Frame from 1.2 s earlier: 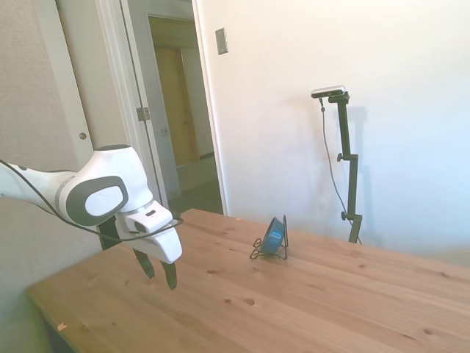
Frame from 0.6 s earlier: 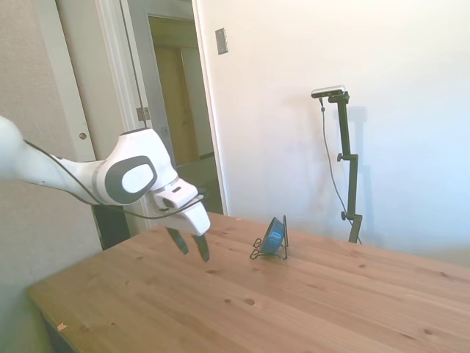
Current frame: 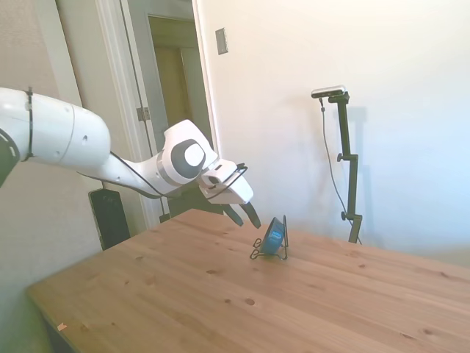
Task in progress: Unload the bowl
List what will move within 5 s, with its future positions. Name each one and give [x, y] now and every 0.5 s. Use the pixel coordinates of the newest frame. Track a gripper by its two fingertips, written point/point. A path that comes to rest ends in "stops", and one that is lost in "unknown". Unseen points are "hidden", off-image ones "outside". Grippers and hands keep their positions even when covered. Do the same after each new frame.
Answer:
blue bowl: [273, 236] [273, 236] [273, 236] [273, 236] [273, 236] [274, 236] [274, 236] [273, 234] [264, 231] [238, 228] [207, 247]
gripper: [258, 225]/[242, 223] [277, 228]/[263, 226] [284, 232]/[270, 230] [287, 234]/[274, 232] [285, 235]/[273, 234] [282, 235]/[274, 234] [279, 236]/[277, 236] [278, 236]/[278, 236] [274, 232]/[274, 232] [243, 226]/[243, 226] [211, 255]/[211, 255]

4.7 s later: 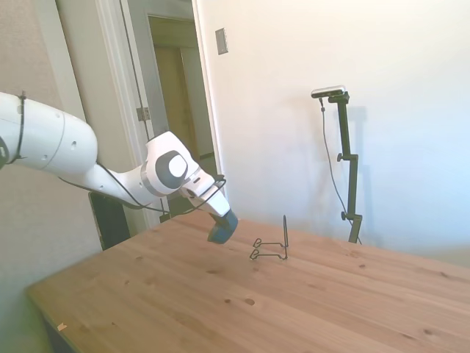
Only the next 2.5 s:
blue bowl: [223, 227] [196, 260] [190, 269] [195, 274] stops
gripper: [228, 231]/[228, 231] [206, 268]/[206, 268] [203, 279]/[203, 279] [206, 285]/[206, 285] [209, 286]/[207, 283] [206, 274]/[196, 262]

